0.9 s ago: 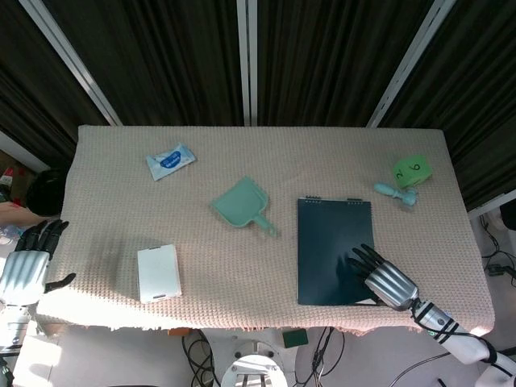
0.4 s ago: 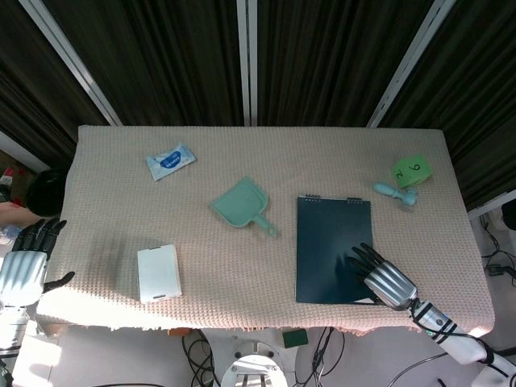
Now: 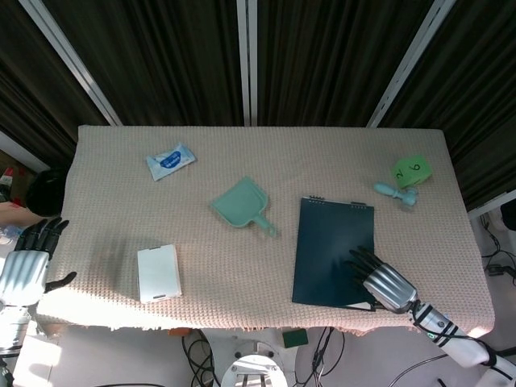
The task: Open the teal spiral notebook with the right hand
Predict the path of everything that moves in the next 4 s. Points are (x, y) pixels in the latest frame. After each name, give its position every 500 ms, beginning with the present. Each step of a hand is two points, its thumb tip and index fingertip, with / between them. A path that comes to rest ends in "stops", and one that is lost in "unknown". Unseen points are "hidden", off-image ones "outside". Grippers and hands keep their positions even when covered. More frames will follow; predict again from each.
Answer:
teal spiral notebook: (335, 253) (332, 258) (332, 248) (334, 222) (338, 216) (342, 211) (340, 215) (339, 221) (339, 221)
left robot hand: (76, 273)/(69, 221) (72, 273)/(63, 219) (66, 271)/(56, 217) (65, 266)/(52, 212) (63, 266)/(49, 213) (62, 265)/(48, 212) (62, 265)/(48, 212) (64, 265)/(49, 212) (69, 266)/(54, 212)
right robot hand: (366, 299)/(345, 262) (352, 272)/(341, 249) (352, 204)/(348, 191) (358, 147)/(362, 135) (371, 137)/(378, 127) (386, 133)/(394, 126) (388, 136)/(397, 127) (364, 149)/(389, 106) (381, 202)/(393, 152)

